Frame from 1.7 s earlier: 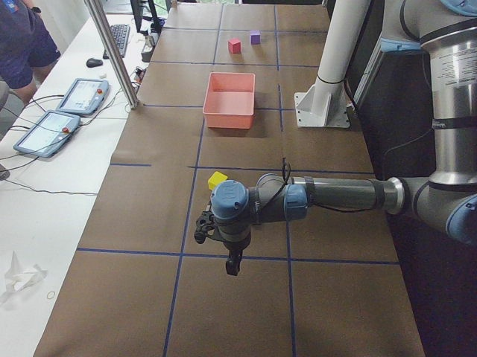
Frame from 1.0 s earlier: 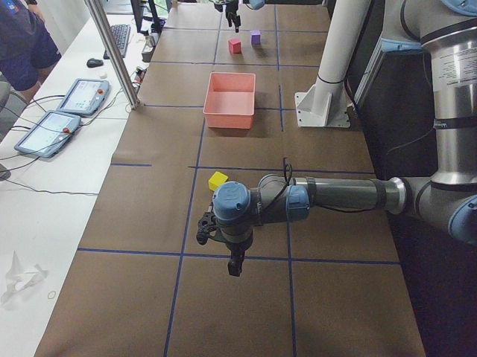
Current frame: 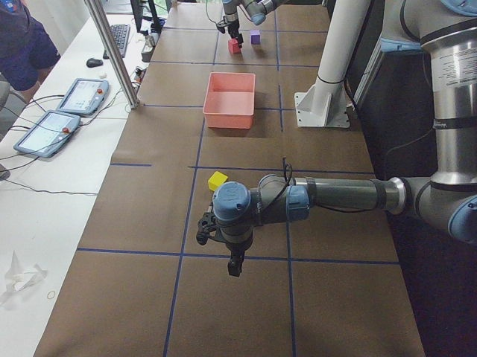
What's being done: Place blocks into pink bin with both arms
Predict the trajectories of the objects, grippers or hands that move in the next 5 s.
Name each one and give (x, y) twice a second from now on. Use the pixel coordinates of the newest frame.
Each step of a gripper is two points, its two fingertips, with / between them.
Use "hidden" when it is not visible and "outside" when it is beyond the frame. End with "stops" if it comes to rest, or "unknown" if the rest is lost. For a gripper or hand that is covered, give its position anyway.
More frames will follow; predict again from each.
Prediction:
red block: (235, 46) (230, 48) (226, 50) (223, 60) (229, 78) (239, 95) (240, 96) (240, 97) (240, 97) (240, 97) hidden
robot's left gripper: (239, 270)/(246, 243) (239, 270)/(246, 243) (239, 270)/(245, 242) (238, 270)/(245, 242) (237, 268)/(244, 241) (210, 252)/(223, 227) (196, 217)/(211, 198) (204, 191)/(218, 174) (211, 187)/(222, 171) (216, 190)/(226, 175) (219, 188)/(228, 173)
robot's right gripper: (241, 49)/(235, 44) (240, 52)/(236, 48) (231, 56)/(228, 51) (224, 66)/(224, 61) (229, 80)/(232, 74) (233, 85)/(236, 76) (227, 75)/(227, 66) (222, 52)/(219, 44) (225, 38)/(220, 31) stops

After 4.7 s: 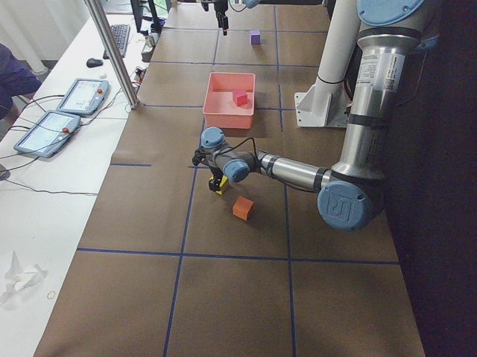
yellow block: (220, 184) (215, 160) (211, 136) (220, 122) (237, 115) (244, 112) (244, 112) (244, 112) (244, 112) (244, 112) hidden
robot's left gripper: (218, 190)/(228, 174) (219, 182)/(225, 172) (213, 151)/(217, 141) (220, 103)/(221, 94) (231, 93)/(230, 79) (231, 93)/(231, 78) (231, 93)/(231, 78) (231, 94)/(231, 80) (231, 95)/(231, 81) (234, 105)/(238, 90) (230, 124)/(239, 110)
robot's right gripper: (226, 37)/(221, 30) (227, 36)/(222, 29) (233, 30)/(227, 24) (247, 23)/(240, 17) (254, 24)/(249, 18) (254, 33)/(250, 27) (257, 39)/(253, 32) (259, 42)/(255, 35) (257, 41)/(254, 37) (248, 39)/(246, 35) (237, 45)/(236, 41)

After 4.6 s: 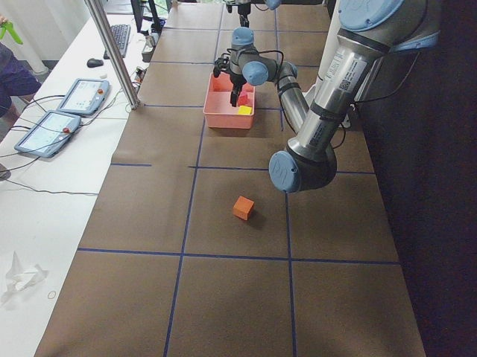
purple block: hidden hidden (230, 65) (223, 98) (222, 110) (226, 109) stops
orange block: (243, 208) (243, 208) (243, 208) (243, 208) (243, 208) (243, 208) (243, 208) (243, 208) (244, 198) (235, 161) (227, 124)
robot's left gripper: (234, 107)/(239, 93) (230, 127)/(239, 113) (227, 152)/(240, 138) (236, 181)/(250, 166) (237, 207)/(248, 190) (237, 212)/(247, 195) (238, 215)/(248, 197) (240, 215)/(250, 199) (245, 209)/(251, 199) (234, 186)/(240, 176) (221, 137)/(226, 126)
robot's right gripper: (246, 39)/(244, 36) (236, 48)/(236, 43) (232, 69)/(234, 64) (231, 83)/(234, 73) (233, 82)/(235, 72) (235, 80)/(236, 70) (235, 80)/(237, 70) (236, 80)/(237, 70) (235, 79)/(236, 69) (232, 73)/(233, 63) (229, 61)/(227, 52)

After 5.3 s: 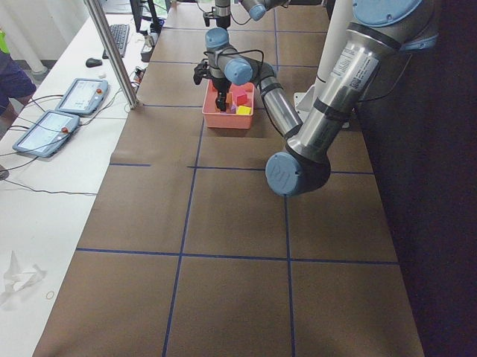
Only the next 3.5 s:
orange block: (223, 105) (224, 83) (221, 85) (217, 95) hidden hidden hidden (217, 95)
robot's left gripper: (223, 113)/(226, 103) (226, 89)/(227, 80) (224, 85)/(224, 74) (222, 94)/(225, 81) (210, 124)/(218, 111) (210, 165)/(219, 149) (219, 228)/(227, 205) (236, 258)/(242, 231)
robot's right gripper: (227, 53)/(224, 44) (225, 34)/(220, 27) (229, 21)/(223, 14) (238, 9)/(232, 3) (249, 1)/outside stops

